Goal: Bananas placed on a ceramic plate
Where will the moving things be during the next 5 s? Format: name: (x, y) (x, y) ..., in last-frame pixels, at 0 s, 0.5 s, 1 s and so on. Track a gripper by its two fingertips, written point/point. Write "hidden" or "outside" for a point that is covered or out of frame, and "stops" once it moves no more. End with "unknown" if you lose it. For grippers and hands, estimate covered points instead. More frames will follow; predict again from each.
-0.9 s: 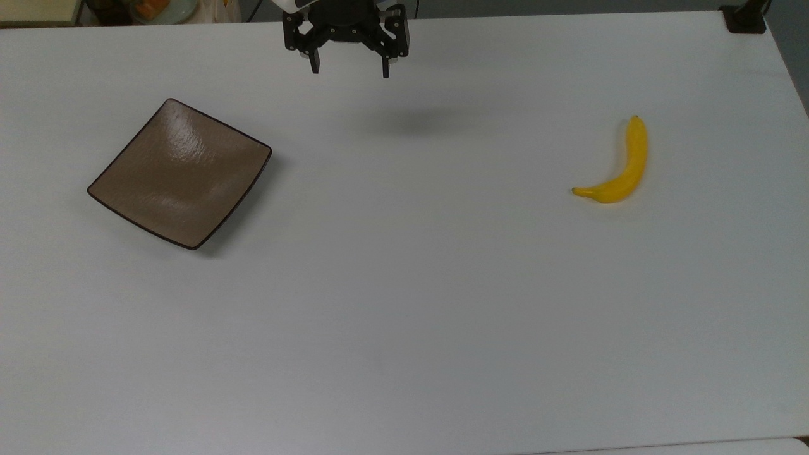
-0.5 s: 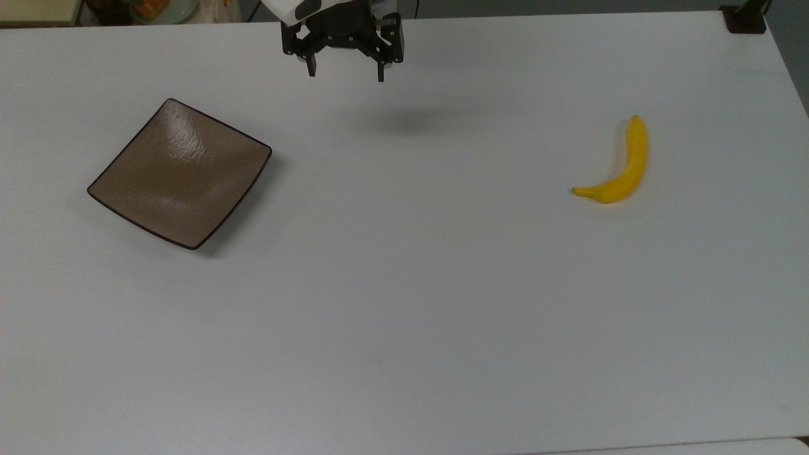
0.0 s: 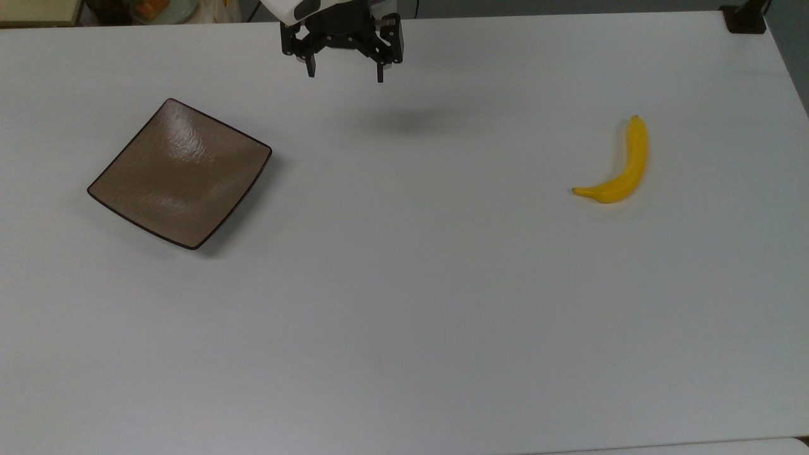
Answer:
yellow banana: (626, 171) (626, 171) (626, 171) (626, 171) (626, 171) (626, 171) (626, 171) (626, 172) (630, 178) (623, 179) (571, 172)
gripper: (316, 73)/(378, 78) (316, 78)/(379, 83) (358, 106)/(420, 110) (474, 120)/(536, 123) (551, 118)/(615, 118) (594, 152)/(653, 153) (616, 151)/(673, 150) (622, 165)/(668, 164) (635, 175)/(653, 175) (635, 180)/(654, 180) (581, 158)/(600, 157)

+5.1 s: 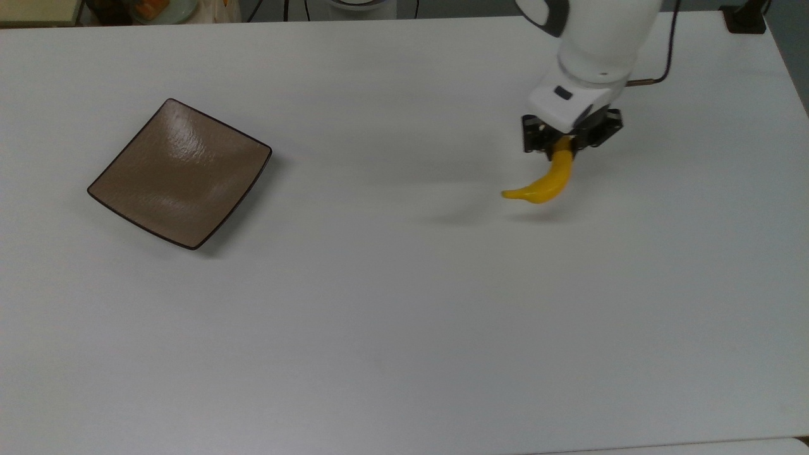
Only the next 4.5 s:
yellow banana: (554, 169) (422, 166) (294, 166) (189, 143) (200, 163) (187, 170) stops
gripper: (553, 159)/(571, 158) (422, 155)/(442, 156) (304, 157)/(325, 159) (196, 134)/(216, 136) (163, 125)/(207, 131) (161, 126)/(219, 134) (222, 136)/(280, 146) (303, 115)/(366, 120) (326, 88)/(389, 90) (317, 81)/(380, 83)

